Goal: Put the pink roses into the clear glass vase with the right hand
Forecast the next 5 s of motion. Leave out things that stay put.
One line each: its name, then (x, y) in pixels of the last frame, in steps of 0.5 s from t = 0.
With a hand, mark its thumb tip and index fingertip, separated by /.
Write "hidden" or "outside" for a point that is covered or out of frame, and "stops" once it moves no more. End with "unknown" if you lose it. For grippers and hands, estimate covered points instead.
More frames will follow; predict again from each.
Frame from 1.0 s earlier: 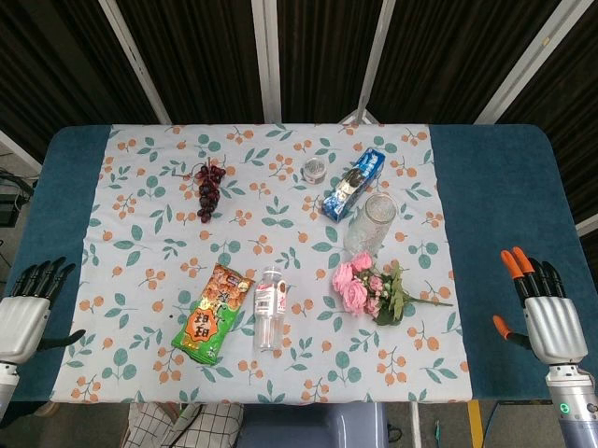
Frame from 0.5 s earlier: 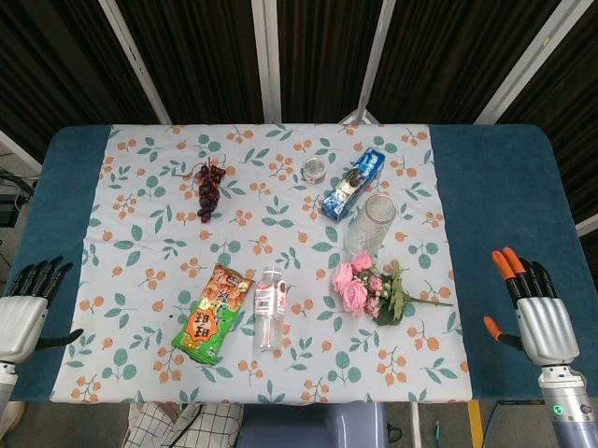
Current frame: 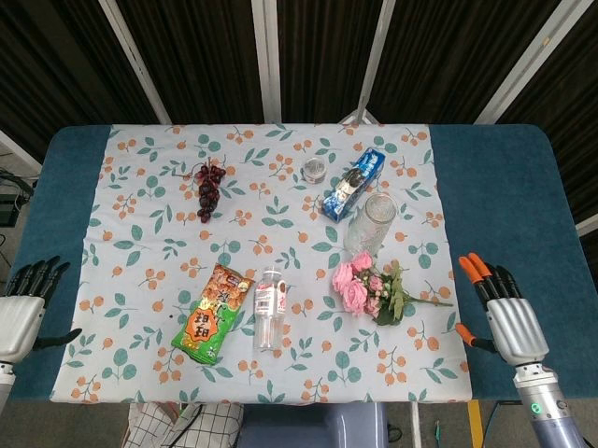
pink rose bouquet: (376, 290) (376, 290) (376, 290) (382, 293) (394, 288) (459, 205) (489, 130) (440, 121) (434, 147) (415, 172) (403, 172)
right robot hand: (457, 325)/(462, 259) (402, 332)/(396, 270) (381, 320)/(378, 262) (383, 316)/(384, 278) (397, 309)/(400, 277) (442, 235)/(456, 214) (449, 150)/(475, 140) (404, 141)/(428, 132) (401, 160)/(421, 150) (386, 183)/(406, 171) (375, 183)/(394, 169)

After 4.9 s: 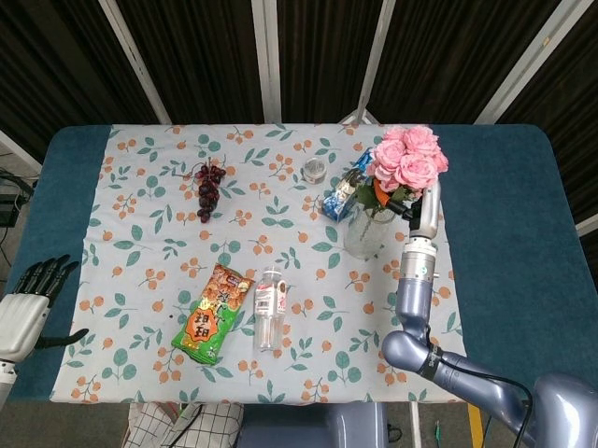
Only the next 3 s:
pink rose bouquet: (403, 171) (403, 179) (406, 186) (412, 200) stops
right robot hand: (376, 181)/(394, 170) (373, 192)/(395, 168) (374, 204)/(400, 170) (380, 223)/(406, 180) (381, 241)/(408, 190) (408, 260)/(433, 206) (446, 287)/(466, 223)

